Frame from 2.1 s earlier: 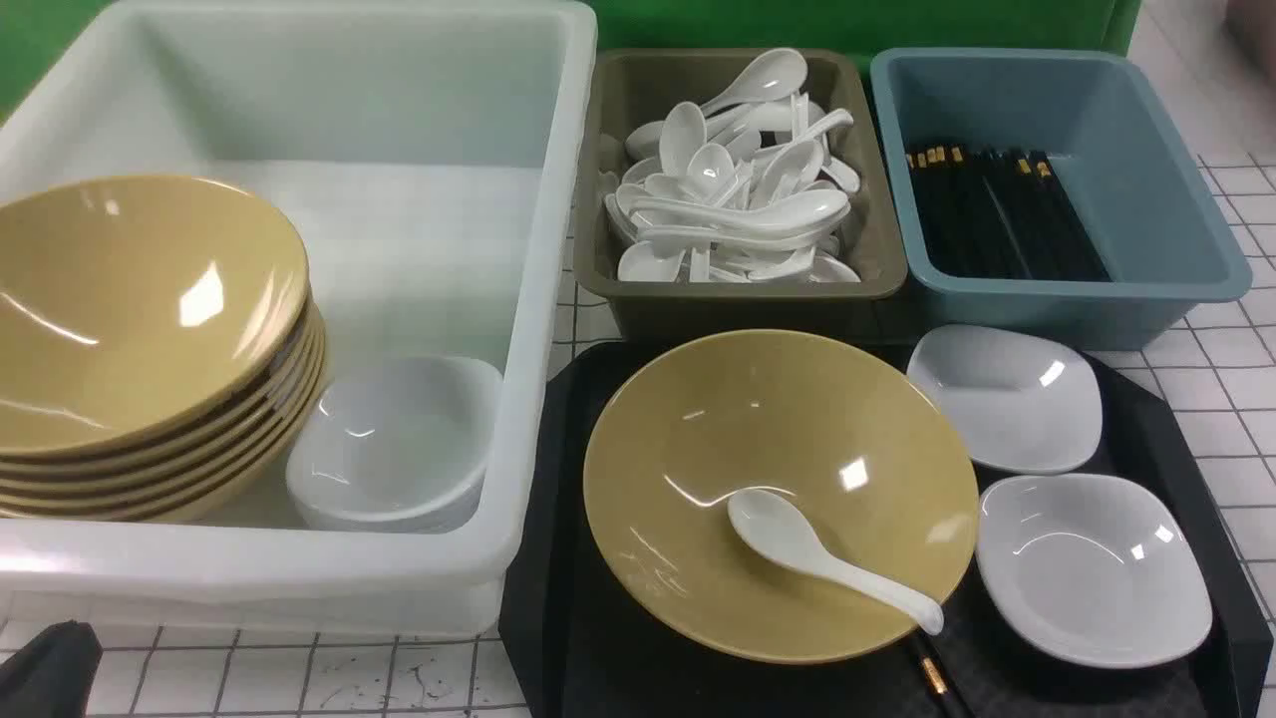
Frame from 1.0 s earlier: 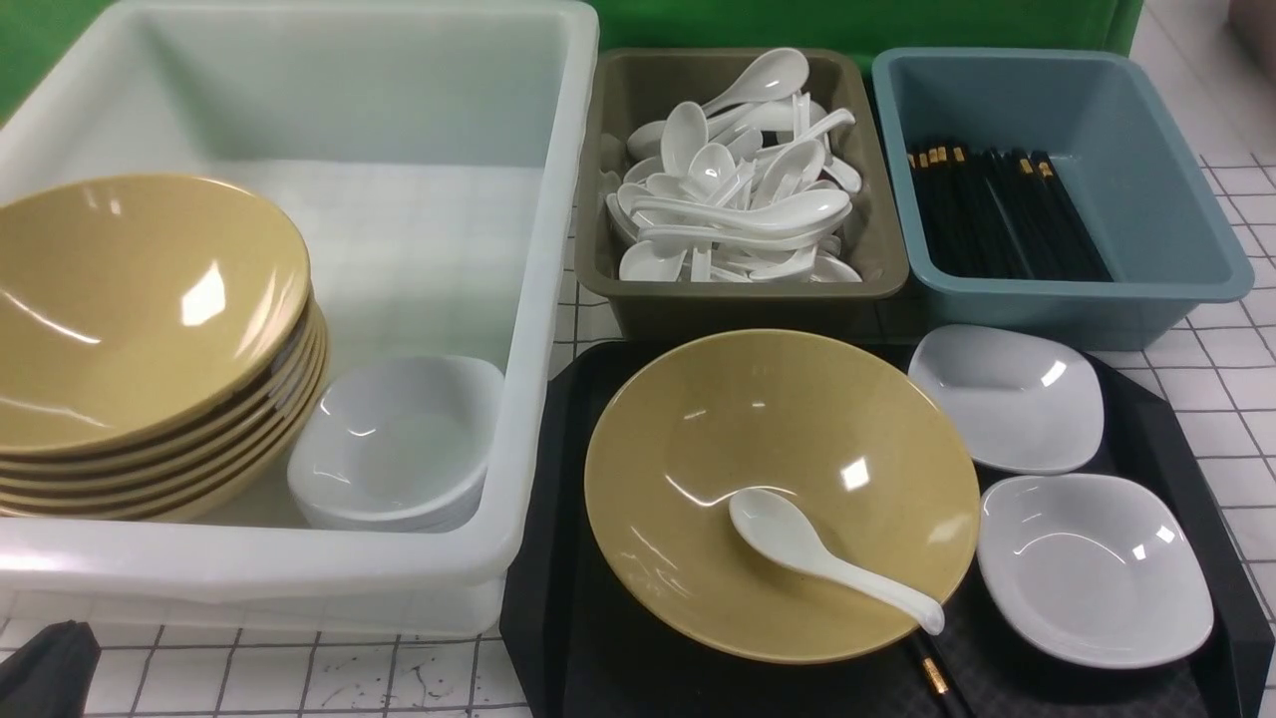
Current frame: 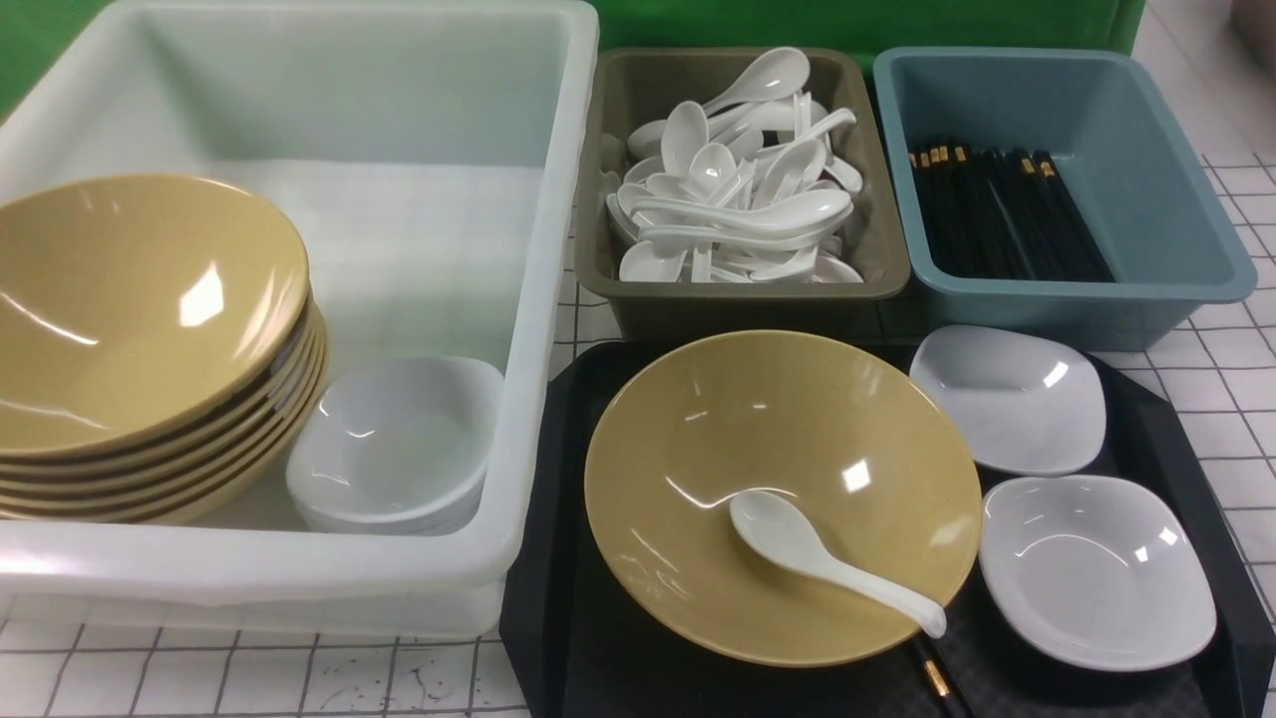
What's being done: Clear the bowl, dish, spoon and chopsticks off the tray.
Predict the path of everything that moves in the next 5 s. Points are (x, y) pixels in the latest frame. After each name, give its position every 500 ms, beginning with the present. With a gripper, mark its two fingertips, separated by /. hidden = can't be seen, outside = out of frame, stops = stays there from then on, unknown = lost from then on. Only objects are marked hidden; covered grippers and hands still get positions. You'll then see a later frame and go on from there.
white soup spoon: (823, 556) (823, 556) (823, 556) (842, 545) (880, 503) (875, 312) (804, 129) (746, 211) stops
large tan bowl: (782, 495) (782, 495) (782, 495) (782, 495) (782, 495) (782, 495) (782, 495) (782, 495) (786, 501) (804, 457) (486, 362)
robot's left gripper: outside outside (696, 397)/(697, 398) (783, 491)/(795, 549) (811, 541)/(811, 562) (896, 310)/(897, 312) (734, 214)/(754, 226) (696, 212)/(767, 266) (673, 393)/(722, 438) (727, 340)/(728, 342) (226, 3)/(228, 3)
robot's right gripper: outside outside outside (1273, 633)/outside (1273, 623)/outside (1272, 620)/outside stops

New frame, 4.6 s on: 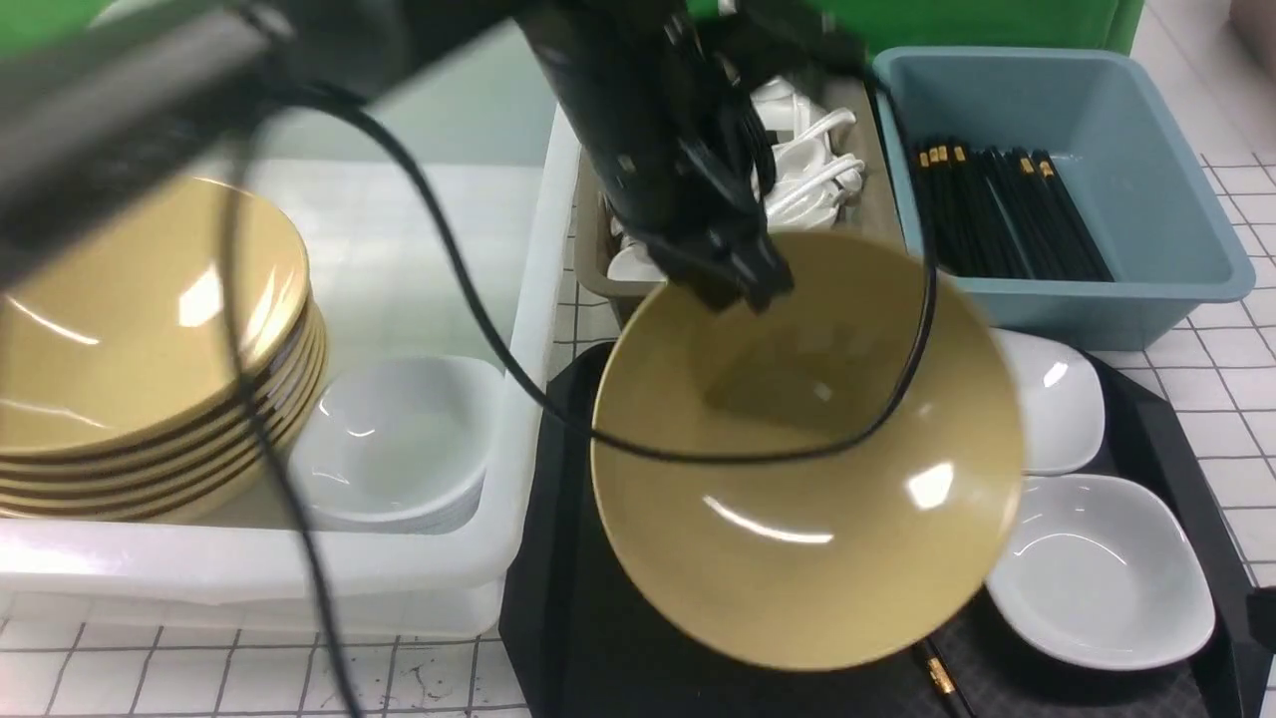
large tan bowl: (807, 449) (405, 340) (89, 259) (114, 285) (104, 297) stops
small white dish: (1095, 570) (1095, 570) (1095, 570) (1095, 570) (1067, 578) (1027, 590) (949, 535) (753, 396) (545, 343) (403, 404) (395, 429)
robot's left gripper: (727, 288)/(728, 290) outside outside outside (66, 12)/(133, 6) (306, 339)/(306, 339) (174, 388)/(174, 388) (70, 377)/(70, 377) (48, 355)/(48, 355) (37, 362)/(37, 362) (55, 379)/(55, 379)
robot's right gripper: (1265, 617)/(1273, 614) (1255, 621)/(1264, 617) (1233, 621)/(1251, 615) (1187, 600)/outside (1061, 586)/(1103, 581) (969, 591)/(994, 582) (1050, 578)/(1134, 576) (1074, 499)/(1084, 497) (511, 256)/(523, 251) (439, 322)/(483, 310) (821, 243)/(901, 218)

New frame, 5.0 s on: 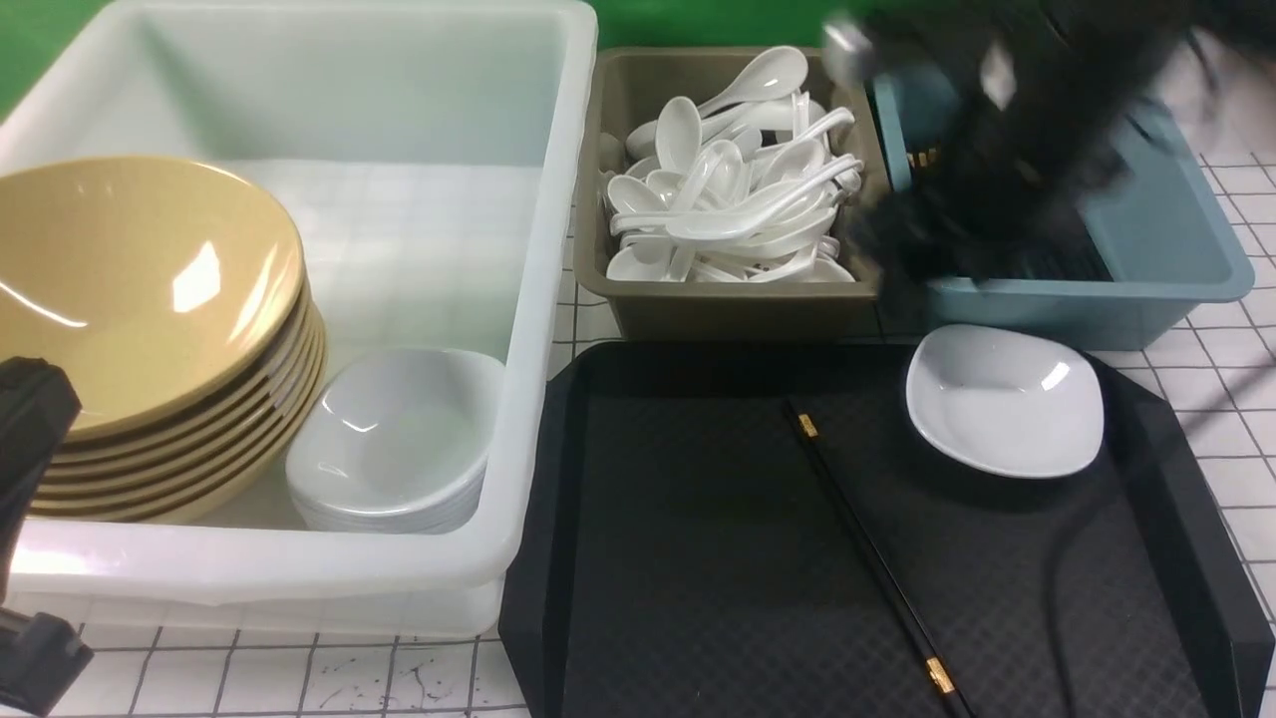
small white dish: (1005, 399) (1005, 399) (935, 366) (854, 328) (483, 327) (403, 410) (401, 420) stops
black chopstick with gold band: (873, 548) (873, 548) (873, 548) (873, 548) (873, 548) (873, 548) (873, 548) (873, 553) (891, 536) (936, 505) (987, 493)
black chopstick with gold band: (885, 572) (885, 572) (885, 572) (885, 572) (885, 572) (885, 572) (885, 572) (843, 577) (795, 582) stops
robot's right gripper: (871, 284)/(952, 261) (1028, 435)/(1107, 453) (1014, 429)/(1079, 445) (974, 341)/(985, 341) (511, 274)/(523, 270) (485, 341)/(534, 315) (912, 594)/(957, 566) (917, 631)/(954, 605) (935, 615)/(941, 610) (1019, 454)/(1024, 450) (971, 482)/(984, 472)

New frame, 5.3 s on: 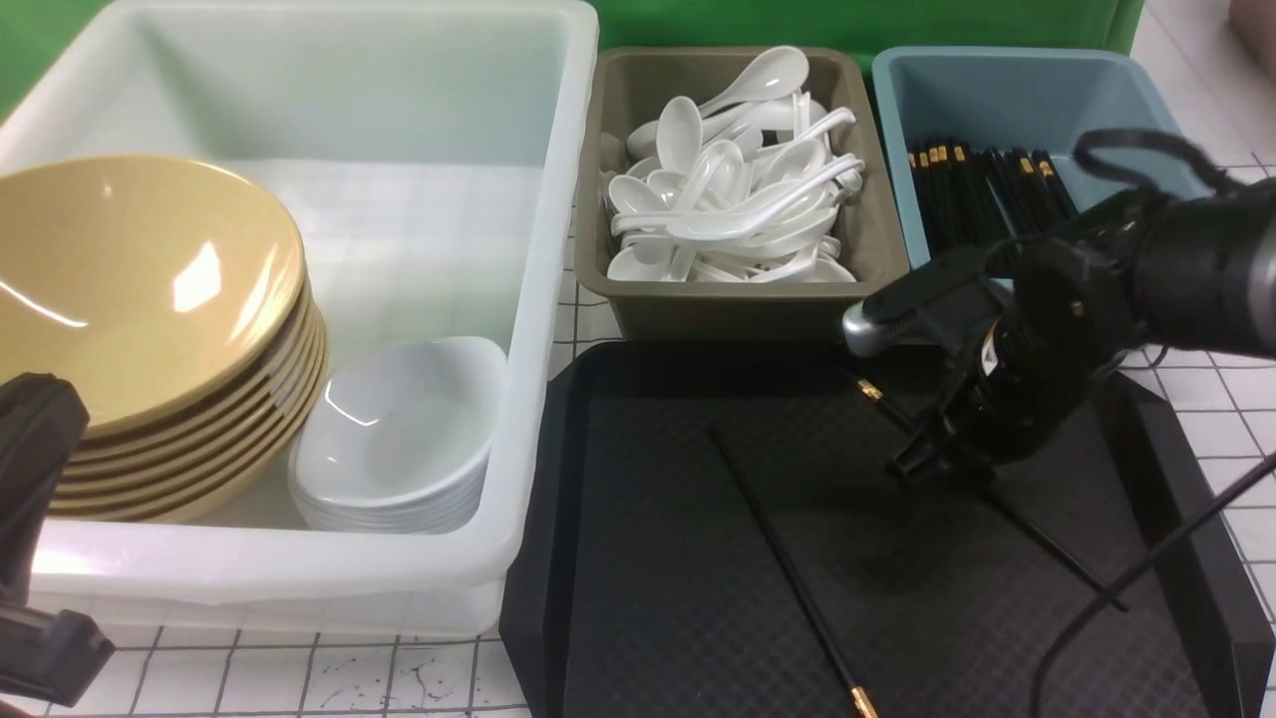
black chopstick with gold band: (987, 493) (959, 539) (1001, 541) (999, 542) (991, 494) (980, 342) (971, 212) stops
black chopstick with gold band: (795, 582) (795, 582) (795, 582) (795, 582) (795, 582) (795, 582) (795, 582) (773, 586) (841, 424) (1006, 116) (1039, 208)
robot's right gripper: (939, 473)/(982, 446) (924, 513)/(930, 510) (1024, 165)/(1030, 163) (949, 484)/(986, 468) (936, 534)/(943, 529) outside (978, 151)/(1027, 145) (760, 609)/(807, 573) (784, 612)/(792, 604) (978, 111)/(991, 104) (1079, 140)/(1115, 137)

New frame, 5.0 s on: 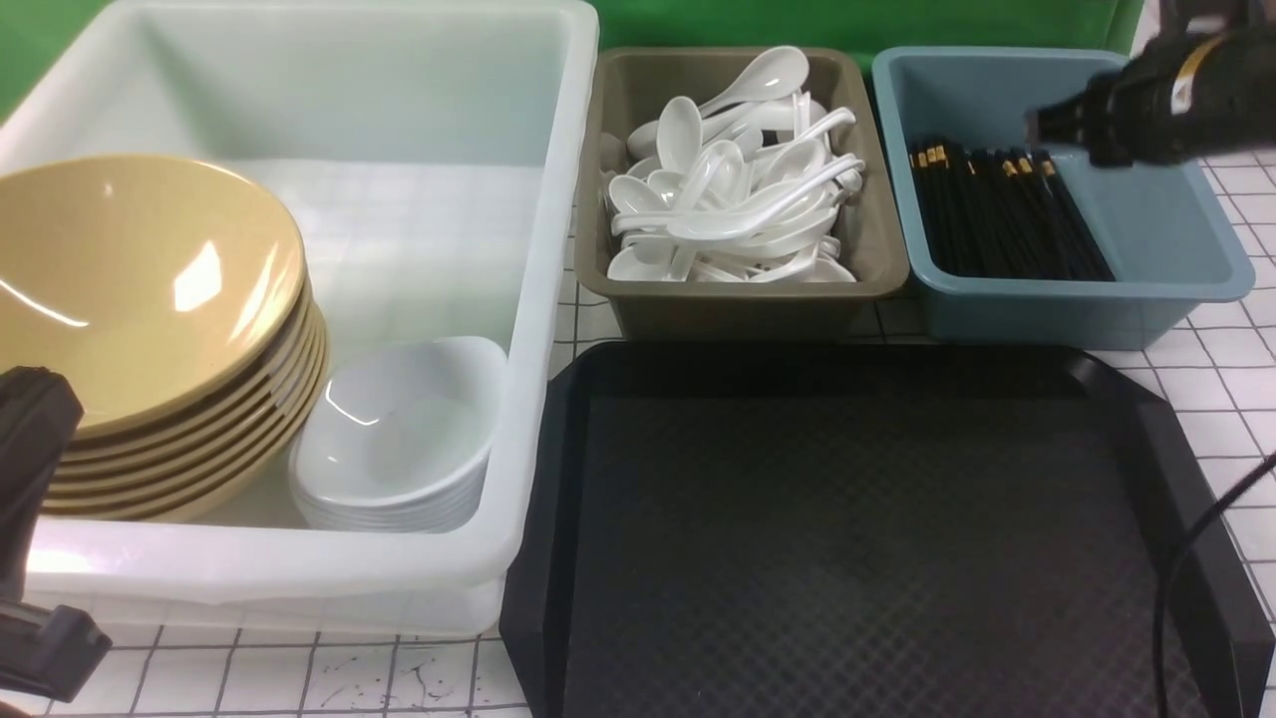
robot's left gripper: (57, 388)/(57, 388) (57, 388)/(57, 388) (57, 388)/(58, 388) (101, 430)/(101, 430) (122, 453)/(122, 454) (148, 488)/(149, 488) (55, 582)/(55, 582) (93, 651)/(93, 651) stops
robot's right gripper: (1084, 122)/(1122, 118) (1145, 153)/(1152, 149) (1218, 538)/(1225, 535) outside outside stops

